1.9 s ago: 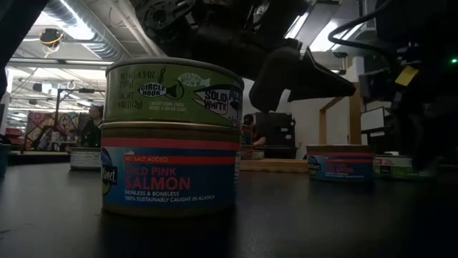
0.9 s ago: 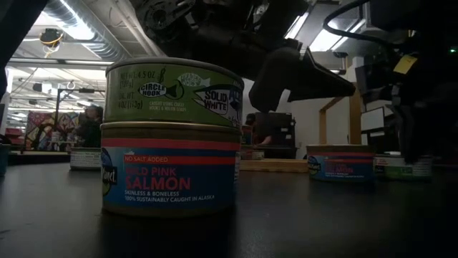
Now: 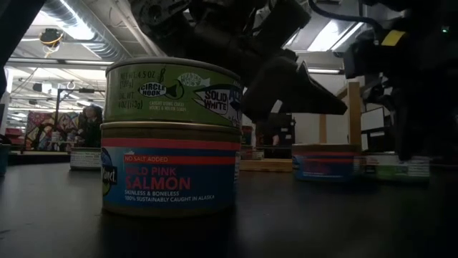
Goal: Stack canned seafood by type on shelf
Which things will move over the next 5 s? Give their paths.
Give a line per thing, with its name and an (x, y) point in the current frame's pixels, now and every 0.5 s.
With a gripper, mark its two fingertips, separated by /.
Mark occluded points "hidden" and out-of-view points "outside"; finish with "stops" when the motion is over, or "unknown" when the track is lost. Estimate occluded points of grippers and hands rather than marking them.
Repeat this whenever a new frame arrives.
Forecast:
green and white tuna can: (393, 168) (374, 163) (354, 158) (339, 156) (330, 154) (326, 151) (325, 149) (323, 145) (322, 145) stops
blue and pink salmon can: (324, 163) (299, 163) (281, 162) (270, 161) (261, 161) (256, 161) (255, 161) stops
left gripper: (346, 105)/(343, 112) (349, 105)/(346, 111) (344, 105)/(348, 120) (332, 119)/(333, 139) (323, 125)/(322, 150) (318, 124)/(316, 153) (316, 121)/(313, 153) (313, 121)/(328, 156) (313, 121)/(332, 164) (313, 121)/(327, 170) (313, 120)/(323, 170)
right gripper: (397, 153)/(404, 161) (379, 145)/(384, 150) (351, 136)/(356, 141) (335, 133)/(340, 137) (325, 129)/(330, 132) (320, 124)/(324, 128) (316, 121)/(319, 125) stops

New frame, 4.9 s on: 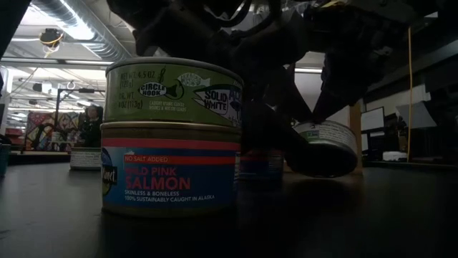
green and white tuna can: (321, 148) (320, 147) (320, 144) (323, 138) (322, 125) (318, 108) (313, 103) (308, 104) (305, 106) stops
left gripper: (313, 120)/(323, 171) (312, 120)/(323, 169) (312, 118)/(324, 165) (314, 112)/(327, 158) (312, 100)/(324, 139) (308, 84)/(318, 115) (303, 79)/(312, 106) (296, 81)/(307, 106) (293, 83)/(306, 106) stops
right gripper: (313, 120)/(317, 124) (312, 120)/(316, 123) (312, 115)/(317, 119) (314, 77)/(338, 82) (310, 45)/(340, 49) (301, 28)/(323, 32) (301, 17)/(314, 32) (308, 9)/(311, 42) (311, 44)/(324, 65) (312, 77)/(334, 89) (309, 85)/(328, 104)

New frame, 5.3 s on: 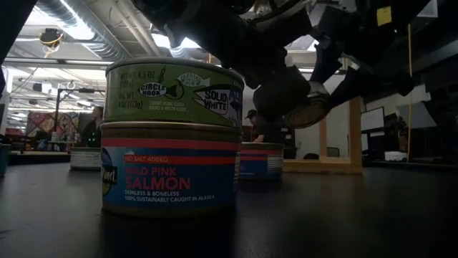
green and white tuna can: (304, 105) (305, 104) (296, 102) (274, 95) (261, 113) (255, 129) (252, 135) (250, 141) stops
left gripper: (293, 82)/(308, 104) (291, 81)/(306, 103) (269, 69)/(281, 98) (197, 71)/(208, 91) (170, 78)/(180, 96) (161, 82)/(170, 100) stops
right gripper: (309, 86)/(326, 107) (313, 87)/(322, 106) (305, 85)/(313, 104) (284, 79)/(285, 97) (270, 99)/(270, 119) (262, 117)/(261, 138) (258, 124)/(260, 142) (254, 130)/(258, 146) (253, 132)/(258, 148) (252, 135)/(261, 150) (256, 124)/(267, 140)

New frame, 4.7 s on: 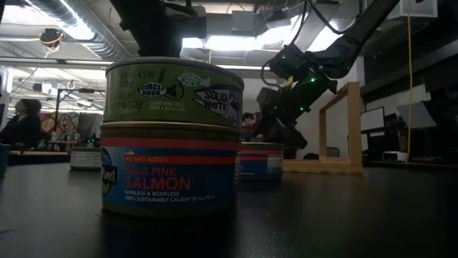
blue and pink salmon can: (252, 161) (252, 161) (252, 161) (252, 161) (251, 161) (250, 161) (251, 159) (255, 153) stops
left gripper: (163, 81)/(172, 99) (164, 80)/(173, 98) (176, 85)/(185, 104) (194, 97)/(199, 120) (210, 117)/(204, 141) (225, 136)/(209, 162) (238, 140)/(219, 164) (251, 141)/(228, 164) (254, 138)/(230, 163) (255, 138)/(230, 163) (258, 135)/(232, 162)
right gripper: (252, 136)/(263, 150) (259, 116)/(270, 133) (263, 96)/(275, 113) (269, 94)/(283, 110) (278, 119)/(299, 135) (288, 145)/(315, 159) (274, 142)/(297, 156) (267, 134)/(284, 147) (266, 132)/(280, 144) (268, 132)/(283, 143) (271, 130)/(288, 144)

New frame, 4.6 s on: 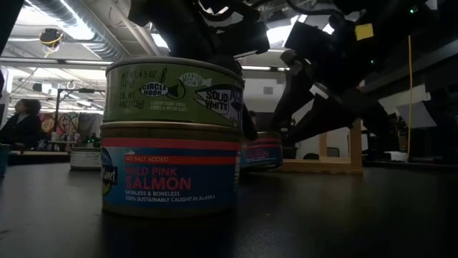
blue and pink salmon can: (253, 152) (257, 150) (260, 148) (264, 147) (266, 147) (270, 140) (273, 134) (272, 125) (253, 109) (238, 100) (231, 104)
left gripper: (255, 138)/(230, 163) (259, 134)/(232, 161) (262, 131)/(235, 159) (264, 127)/(237, 157) (266, 127)/(239, 157) (270, 117)/(240, 146) (274, 108)/(241, 135) (270, 94)/(233, 115) (233, 60)/(188, 56) (208, 40)/(161, 21) (200, 42)/(158, 21)
right gripper: (268, 132)/(284, 143) (272, 130)/(288, 144) (275, 127)/(293, 145) (277, 125)/(297, 147) (275, 123)/(298, 150) (280, 117)/(296, 146) (286, 110)/(295, 143) (286, 102)/(288, 138) (265, 88)/(261, 127) (248, 82)/(243, 121) (238, 87)/(237, 122)

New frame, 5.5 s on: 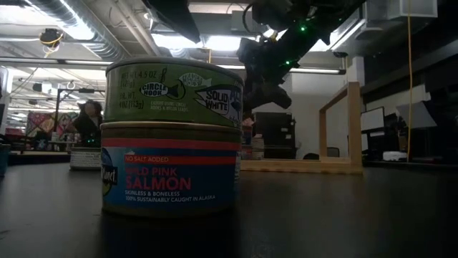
blue and pink salmon can: (226, 104) (227, 112) (227, 113) (227, 110) (229, 110) (231, 113) stops
right gripper: (233, 86)/(233, 120) (232, 95)/(234, 128) (232, 95)/(234, 128) (233, 94)/(238, 124) (234, 95)/(243, 122) (238, 99)/(249, 123) (242, 101)/(252, 124) (248, 103)/(256, 126) stops

